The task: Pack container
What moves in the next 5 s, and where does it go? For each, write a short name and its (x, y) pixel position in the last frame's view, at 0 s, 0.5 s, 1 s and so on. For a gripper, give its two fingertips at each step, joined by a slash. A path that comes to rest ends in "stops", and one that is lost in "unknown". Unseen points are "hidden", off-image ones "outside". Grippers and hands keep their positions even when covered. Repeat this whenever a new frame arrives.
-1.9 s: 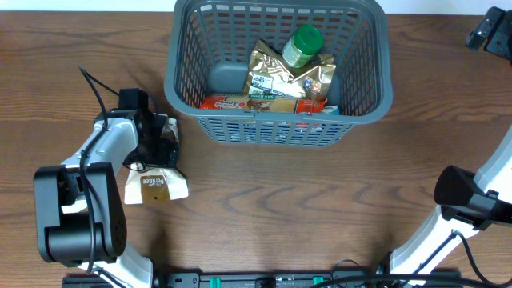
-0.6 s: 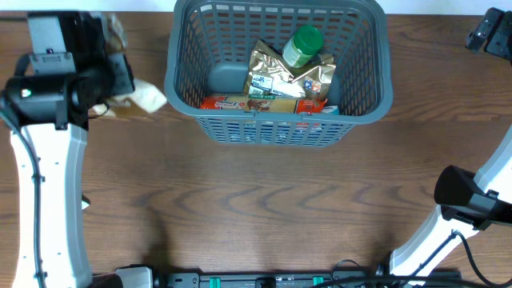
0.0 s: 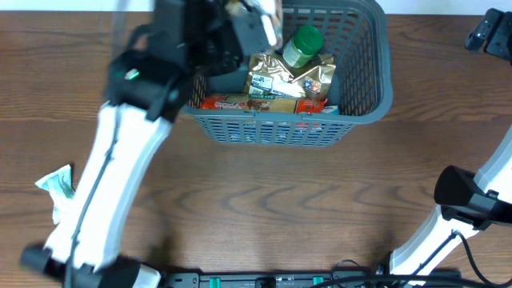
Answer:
white and brown snack pouch: (251, 19) (251, 86) (247, 92) (242, 94) stops
light teal packet: (62, 194) (62, 194) (62, 194) (62, 194) (62, 194) (62, 194) (62, 194) (62, 194) (63, 193) (71, 174) hidden
robot's left gripper: (239, 27)/(239, 28) (254, 95)/(254, 100) (239, 31)/(248, 76) (44, 57)/(103, 69) outside/(20, 106) (40, 170)/(79, 150) (54, 203)/(88, 179) (46, 198)/(81, 175) (55, 197)/(87, 177) (78, 178)/(81, 176) (78, 73)/(82, 73)

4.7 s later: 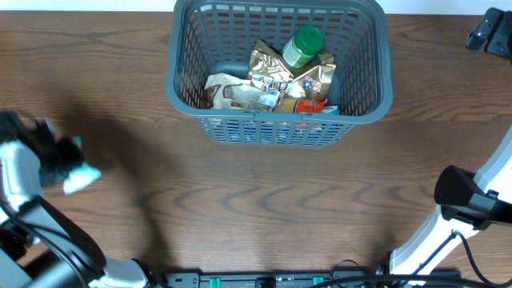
light teal packet: (74, 164) hidden (244, 16) (233, 50) (226, 73) stops
robot's left gripper: (79, 159)/(81, 157) (123, 25)/(128, 27) (235, 14)/(236, 18) (234, 49)/(234, 52) (218, 20)/(236, 59) (79, 48)/(138, 67) (95, 109)/(147, 120) (116, 144)/(163, 155) (115, 149)/(163, 157) stops
robot's right gripper: (478, 37)/outside (477, 37)/outside (471, 37)/outside (471, 38)/outside (480, 20)/outside (414, 11)/(463, 18) (431, 63)/(487, 76) (366, 121)/(413, 127) (364, 168)/(410, 175) (365, 169)/(411, 177) (370, 163)/(417, 171)

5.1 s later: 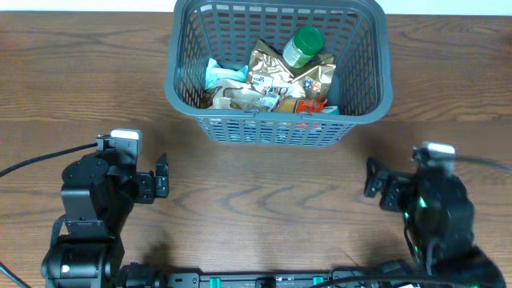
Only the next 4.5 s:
robot's left gripper: (116, 149)/(164, 157) (116, 149)/(164, 157) (116, 149)/(164, 157) (116, 149)/(164, 157) (116, 149)/(164, 157) (117, 168)/(165, 178) (122, 159)/(172, 169) (130, 162)/(175, 169) (136, 164)/(179, 171) (136, 165)/(179, 171)
robot's right gripper: (375, 159)/(423, 166) (372, 154)/(417, 157) (349, 163)/(390, 159) (342, 166)/(382, 159) stops

